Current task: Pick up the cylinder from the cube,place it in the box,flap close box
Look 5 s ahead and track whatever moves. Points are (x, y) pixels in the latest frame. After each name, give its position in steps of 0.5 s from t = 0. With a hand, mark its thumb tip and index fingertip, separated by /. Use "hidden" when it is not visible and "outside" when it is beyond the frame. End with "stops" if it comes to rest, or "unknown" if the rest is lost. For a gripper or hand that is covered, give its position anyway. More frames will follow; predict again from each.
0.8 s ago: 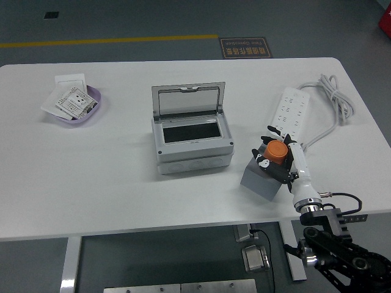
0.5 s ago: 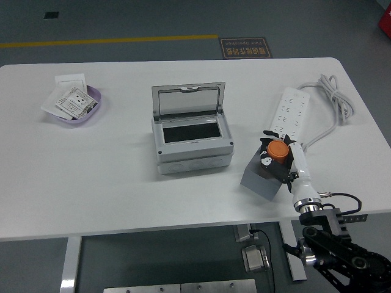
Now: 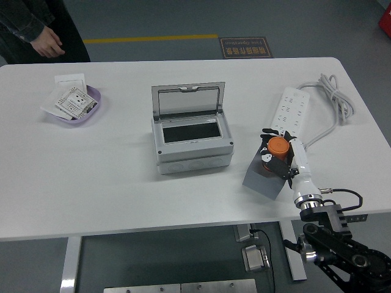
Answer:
orange cylinder: (276, 153) (272, 146) (239, 130) (209, 117) (193, 116) (189, 119) (192, 119) (192, 133) (195, 139) stops
black and white robot hand: (263, 149)/(263, 130) (258, 140)/(257, 123) (223, 132)/(218, 119) (195, 125)/(189, 112) (181, 126)/(174, 111) (177, 130)/(170, 115) (179, 129)/(171, 115) (163, 135)/(169, 112) (164, 128)/(174, 103) (163, 88)/(176, 65) (170, 82)/(185, 63)
human hand on the left: (62, 44)/(64, 53) (74, 60)/(69, 65) (112, 55)/(108, 56) (116, 49)/(116, 53) (117, 56)/(115, 60) (119, 57)/(116, 61) (119, 55)/(117, 60) outside outside outside outside
human hand on the right: outside (202, 11)/(207, 13) (173, 85)/(180, 103) (180, 89)/(183, 111) stops

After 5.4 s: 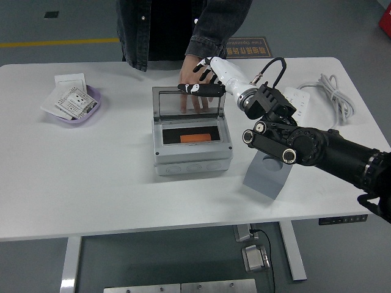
transparent hinged box lid: (189, 103) (189, 108) (189, 118) (189, 130) stops
black and white robot hand: (178, 87)/(194, 71) (173, 103)/(187, 84) (175, 120)/(188, 99) (178, 126)/(190, 106) (194, 118)/(206, 100) (243, 94)/(254, 82) (311, 79)/(309, 83) (349, 80)/(354, 77) (348, 82)/(362, 72) (357, 78)/(372, 69) (358, 75)/(373, 66)
human hand on the left: outside (108, 56)/(101, 53) (119, 45)/(114, 43) outside outside outside outside outside outside outside outside
human hand on the right: (180, 87)/(183, 112) (181, 85)/(183, 112) (180, 86)/(183, 112) (174, 87)/(183, 112) (87, 81)/(96, 93) outside outside outside outside outside outside

